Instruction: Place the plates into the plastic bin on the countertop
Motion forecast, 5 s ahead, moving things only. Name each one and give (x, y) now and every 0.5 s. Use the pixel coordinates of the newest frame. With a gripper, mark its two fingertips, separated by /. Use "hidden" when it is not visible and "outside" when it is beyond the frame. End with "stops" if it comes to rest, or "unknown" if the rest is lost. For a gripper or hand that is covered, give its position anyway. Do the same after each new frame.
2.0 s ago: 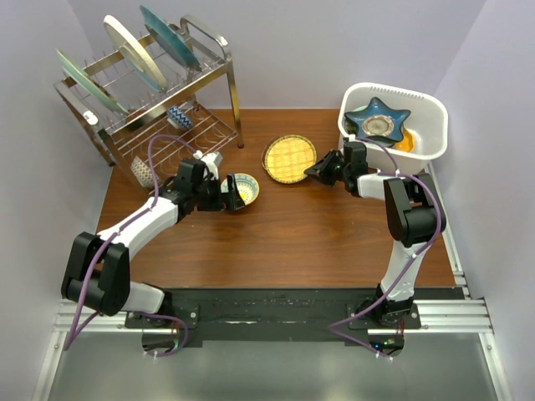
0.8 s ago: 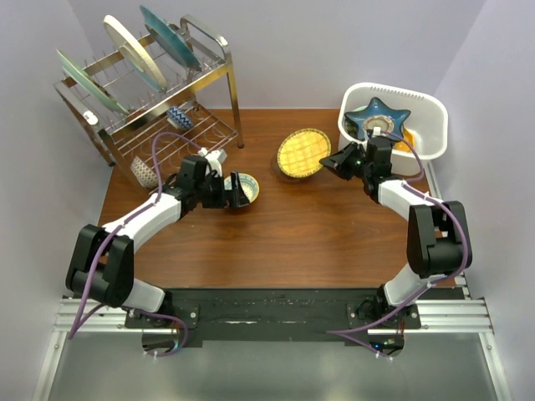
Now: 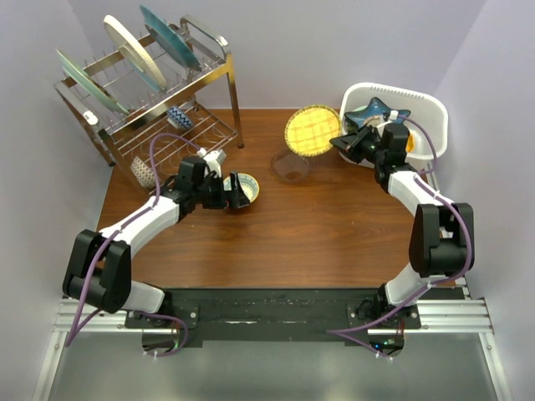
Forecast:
yellow woven plate: (313, 131) (328, 125) (358, 114) (363, 114) (379, 113) (378, 119) stops
robot's left gripper: (227, 202)/(249, 202) (234, 199)/(255, 199) (238, 199)/(259, 199) (235, 200)/(256, 201) (235, 201)/(256, 201) (235, 203)/(256, 203) (236, 202)/(256, 202) (237, 201)/(257, 202) (232, 203)/(253, 204) (206, 195)/(233, 195) (195, 196)/(224, 199)
robot's right gripper: (332, 141)/(332, 142) (346, 135)/(347, 136) (374, 126)/(374, 128) (378, 126)/(378, 127) (392, 125)/(393, 126) (391, 127)/(392, 131) (393, 121)/(399, 135) (400, 121)/(411, 136) (340, 112)/(355, 121) (305, 151)/(322, 157) (308, 169)/(325, 174)

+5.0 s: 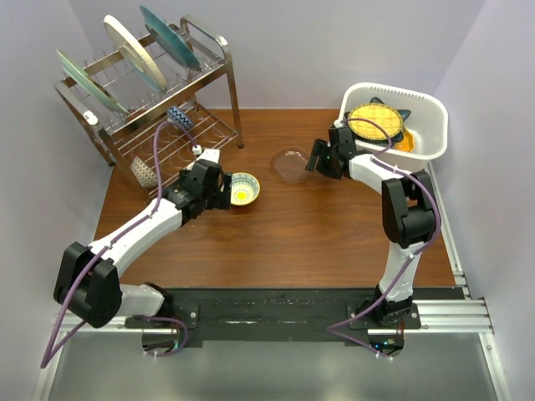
clear glass plate: (292, 165) (292, 165) (292, 165) (289, 166) (285, 168) (283, 172) (287, 172) (294, 167) (311, 146) (327, 131) (352, 121)
robot's left gripper: (195, 196)/(224, 199) (189, 198)/(218, 201) (189, 198)/(218, 201) (190, 197)/(219, 201) (190, 197)/(220, 200) (193, 196)/(222, 199) (202, 195)/(230, 199) (205, 194)/(234, 199) stops
robot's right gripper: (308, 168)/(325, 173) (307, 158)/(318, 163) (305, 157)/(314, 161) (300, 170)/(310, 174) (302, 174)/(306, 175) (302, 176)/(303, 176) (307, 177)/(308, 177) (316, 169)/(317, 169) (334, 150)/(335, 150) (350, 137)/(350, 138) (375, 128)/(375, 128)

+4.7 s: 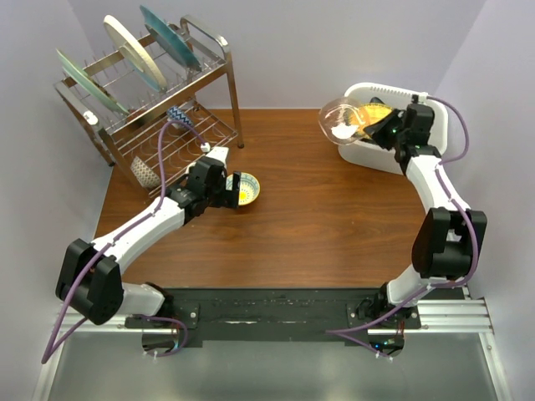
clear glass plate: (344, 121) (360, 121) (370, 120) (372, 119) stops
robot's left gripper: (207, 193)/(235, 197) (206, 194)/(235, 198) (205, 196)/(233, 199) (205, 196)/(233, 200) (205, 196)/(233, 200) (208, 195)/(236, 199) (208, 197)/(236, 201) (208, 198)/(236, 202) (210, 195)/(238, 199) (211, 190)/(239, 195) (211, 178)/(239, 182)
robot's right gripper: (365, 130)/(366, 130) (379, 129)/(380, 130) (390, 129)/(390, 129) (389, 125)/(396, 132) (385, 124)/(399, 138) (381, 149)/(384, 152) (398, 171)/(398, 171) (416, 169)/(416, 169) (417, 167)/(417, 167) (359, 165)/(365, 169) (335, 173)/(356, 183)

